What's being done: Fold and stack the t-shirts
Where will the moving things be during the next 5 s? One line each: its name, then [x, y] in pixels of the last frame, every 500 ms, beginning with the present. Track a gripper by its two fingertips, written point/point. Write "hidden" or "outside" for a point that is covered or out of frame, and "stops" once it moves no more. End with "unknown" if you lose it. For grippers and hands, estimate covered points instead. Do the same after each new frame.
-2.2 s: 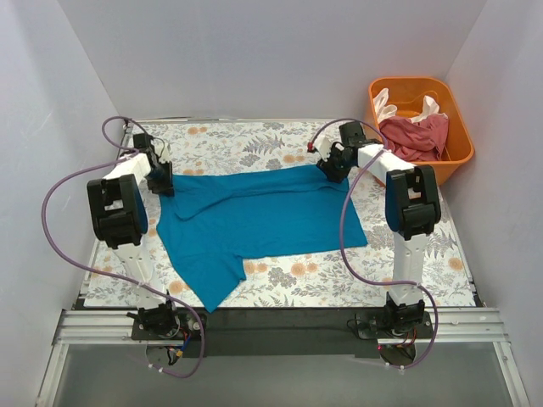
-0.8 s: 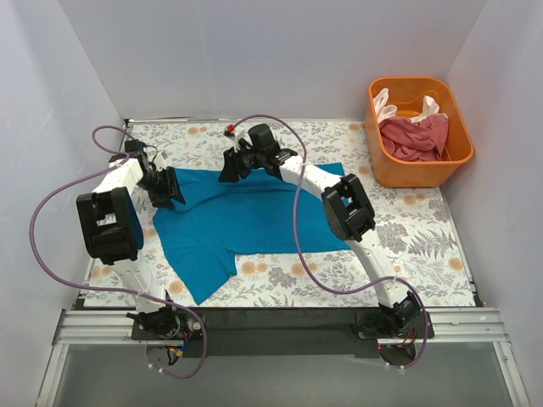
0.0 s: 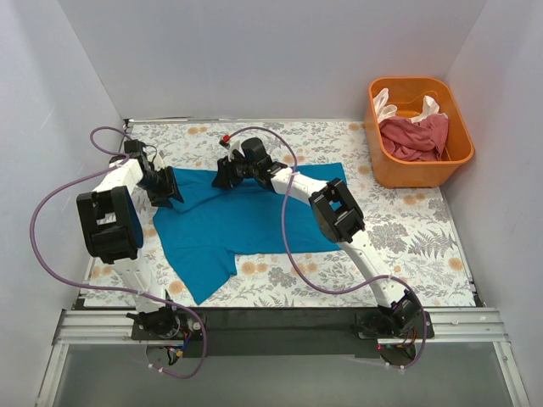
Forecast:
robot's left gripper: [173, 206]/[183, 201] [173, 211]/[183, 206] [178, 208]/[179, 208] [178, 208]/[179, 208] [178, 206]/[180, 206] [175, 193]/[176, 193] [173, 202]/[175, 202] [173, 215]/[178, 214] [154, 165]/[164, 162] [161, 175]/[171, 172] [163, 181]/[171, 176]
robot's right gripper: [212, 184]/[219, 178] [214, 181]/[215, 180] [214, 183]/[217, 181] [214, 183]/[221, 179] [217, 186]/[217, 186] [218, 186]/[218, 186] [218, 184]/[218, 184] [222, 195]/[223, 193] [265, 154]/[273, 148] [320, 168]/[329, 162] [328, 175]/[335, 170]

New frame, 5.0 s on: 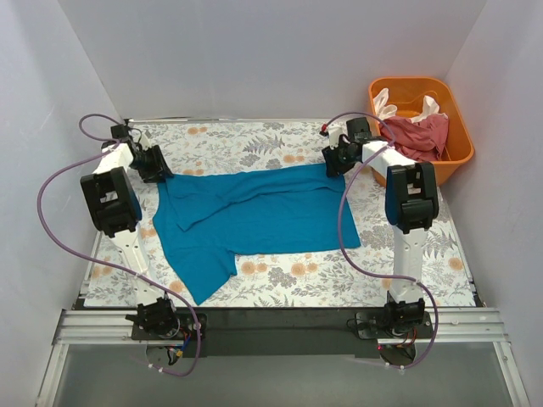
teal t-shirt: [244, 220] [240, 211] stops
robot's left gripper: [163, 181]/[172, 176] [152, 174]/[161, 169] [155, 155]/[164, 153] [217, 173]/[227, 177] [216, 185]/[224, 191] [219, 192]/[221, 194] [214, 183]/[223, 188] [210, 180]/[218, 185] [214, 190]/[216, 191] [220, 208]/[222, 209] [189, 170]/[194, 171]
robot's right gripper: [328, 175]/[335, 171] [326, 170]/[334, 165] [321, 164]/[328, 159] [322, 165]/[328, 160] [322, 170]/[328, 165] [323, 173]/[329, 168] stops

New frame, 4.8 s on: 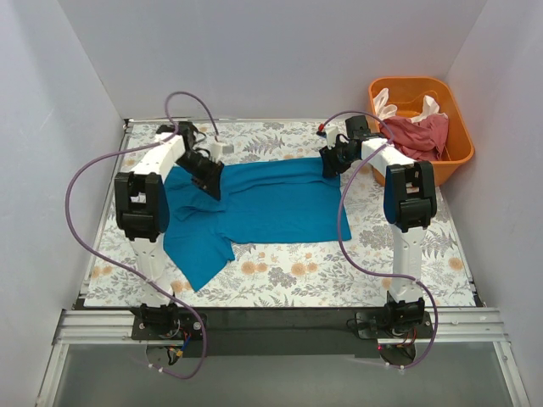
teal t-shirt: [239, 210] [239, 210] [239, 210] [239, 210] [239, 198] [239, 196] [239, 196] [239, 196] [242, 196] [249, 195] [255, 195]
robot's left gripper: [218, 198]/[220, 199] [194, 196]/[203, 199] [204, 212]/[210, 215] [170, 189]/[178, 188] [167, 176]/[175, 174] [171, 181]/[183, 184] [176, 220]/[186, 224] [174, 233]/[184, 239] [179, 237]/[187, 246] [180, 248]/[181, 249] [169, 214]/[170, 215]
robot's right gripper: [324, 176]/[329, 172] [322, 176]/[327, 172] [320, 178]/[325, 174] [323, 178]/[328, 174] [327, 165]/[332, 160] [328, 179]/[337, 165] [333, 231]/[337, 221] [338, 226]/[338, 223] [339, 222]/[339, 222] [339, 221]/[339, 221] [351, 224]/[351, 224]

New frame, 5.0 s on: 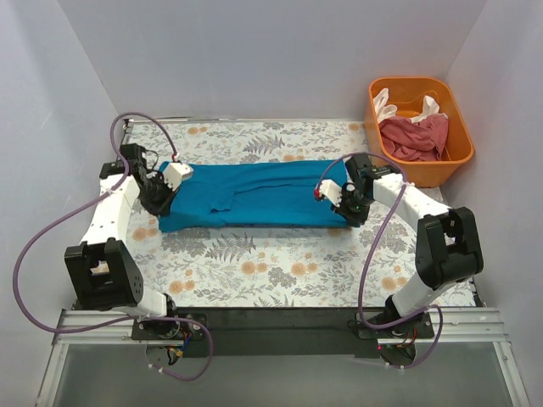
robot's left gripper: [169, 214]/[170, 215] [171, 182]/[172, 183] [181, 175]/[182, 176] [181, 172]/[183, 175] [154, 190]/[162, 191] [166, 213]/[174, 213] [167, 215]/[168, 215] [165, 224]/[170, 224] [213, 204]/[219, 208] [214, 215]/[221, 221] [215, 219]/[216, 220]
robot's right gripper: [351, 224]/[351, 224] [343, 197]/[343, 197] [343, 182]/[343, 182] [342, 186]/[343, 182] [346, 199]/[354, 191] [343, 206]/[349, 201] [350, 210]/[350, 210] [356, 219]/[359, 216] [349, 200]/[352, 196] [344, 202]/[346, 196] [346, 206]/[349, 200]

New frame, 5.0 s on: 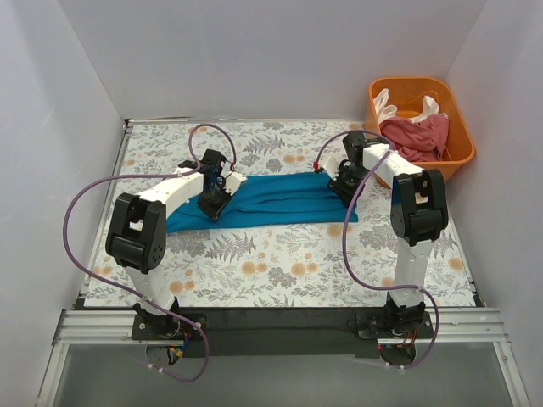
teal t-shirt: [255, 201] [255, 200] [255, 200] [254, 199] [254, 198] [255, 198] [263, 201] [265, 195] [265, 203] [261, 215] [257, 200]
robot's left gripper: [215, 220]/[217, 221] [216, 192]/[218, 193] [212, 183]/[213, 184] [211, 177]/[212, 178] [201, 183]/[210, 186] [186, 207]/[192, 208] [189, 182]/[193, 183] [189, 140]/[200, 141] [203, 173]/[212, 173] [234, 183]/[240, 184] [239, 159]/[248, 161]
robot's right gripper: [346, 207]/[349, 201] [346, 204]/[348, 198] [344, 196]/[348, 187] [340, 191]/[343, 183] [331, 197]/[333, 193] [335, 206]/[336, 204] [334, 245]/[334, 241] [325, 228]/[325, 227] [313, 251]/[313, 251] [300, 262]/[299, 258] [302, 213]/[303, 209]

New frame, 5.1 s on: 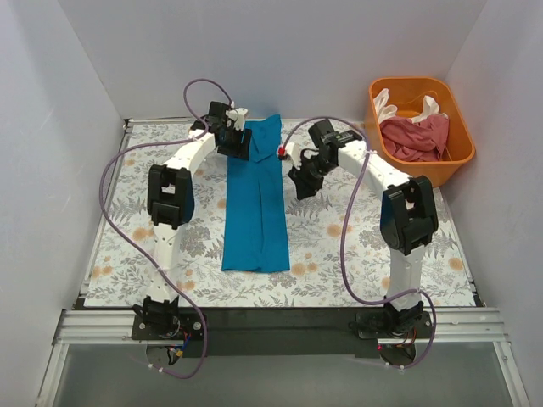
teal t-shirt: [256, 196] [256, 196] [256, 196] [256, 196] [256, 196] [255, 194] [255, 187] [254, 179] [254, 173] stops
robot's left gripper: [236, 154]/[249, 158] [218, 136]/[237, 157] [225, 252]/[229, 273] [228, 255]/[230, 273] [232, 264]/[232, 269] [227, 271]/[227, 273] [229, 225]/[229, 227] [230, 191]/[231, 193] [230, 175]/[230, 177] [221, 163]/[226, 173] [216, 181]/[221, 192]
robot's right gripper: [298, 199]/[300, 193] [286, 173]/[291, 144] [292, 279]/[285, 259] [283, 270]/[280, 257] [277, 266]/[277, 263] [279, 276]/[279, 276] [279, 232]/[279, 232] [276, 199]/[276, 199] [274, 179]/[274, 179] [275, 180]/[276, 168] [275, 188]/[276, 180]

